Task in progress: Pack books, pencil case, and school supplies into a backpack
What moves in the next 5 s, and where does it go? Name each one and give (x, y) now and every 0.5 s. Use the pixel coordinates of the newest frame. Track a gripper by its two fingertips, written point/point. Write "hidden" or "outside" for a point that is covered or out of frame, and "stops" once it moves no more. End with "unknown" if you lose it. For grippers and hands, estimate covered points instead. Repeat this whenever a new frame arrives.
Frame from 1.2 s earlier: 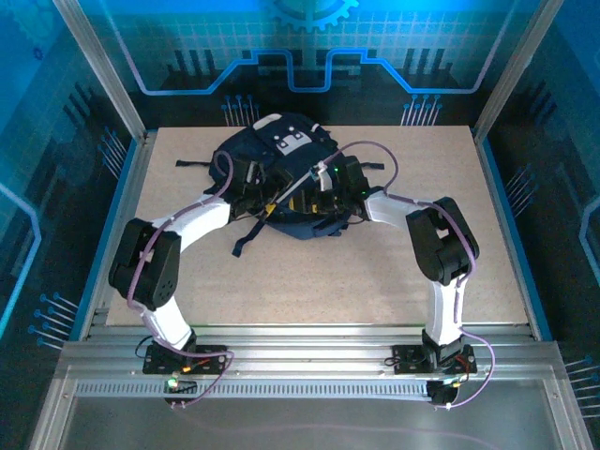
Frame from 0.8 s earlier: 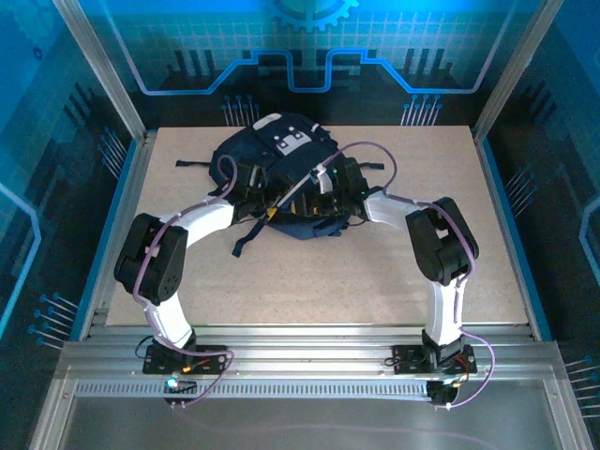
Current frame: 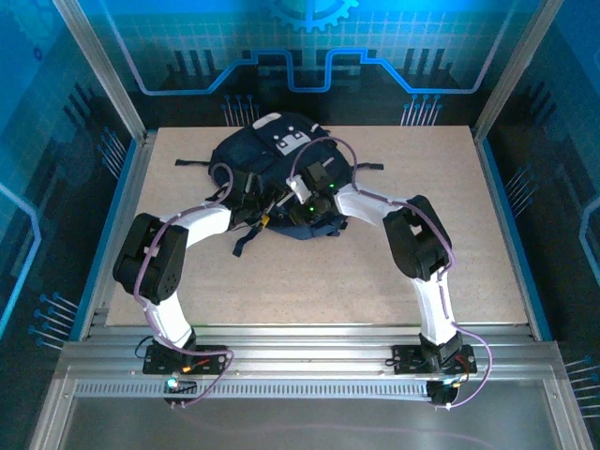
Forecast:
navy blue backpack: (283, 175) (281, 176) (279, 176) (278, 176) (279, 178) (283, 183) (294, 180) (304, 177) stops
left gripper: (268, 219)/(283, 192) (264, 218)/(279, 189) (263, 213)/(276, 189) (265, 208)/(272, 195) (265, 207)/(272, 197) (262, 210)/(268, 201) (251, 218)/(264, 199) (241, 226)/(260, 197) (250, 229)/(259, 215) (253, 226)/(259, 215) (233, 221)/(252, 196)
right gripper: (293, 221)/(290, 214) (290, 217)/(287, 209) (288, 213)/(286, 206) (289, 209)/(287, 203) (322, 198)/(319, 190) (337, 196)/(335, 189) (316, 205)/(314, 198) (297, 214)/(294, 206) (299, 216)/(296, 209) (327, 207)/(325, 201) (345, 200)/(345, 191)

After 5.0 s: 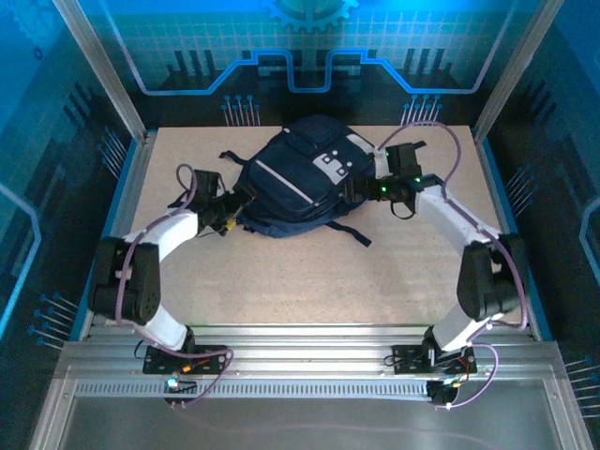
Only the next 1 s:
left gripper: (234, 224)/(254, 197) (219, 214)/(230, 203) (211, 234)/(223, 227)
right gripper: (341, 197)/(341, 188) (382, 229)/(381, 215) (391, 232)/(390, 217)

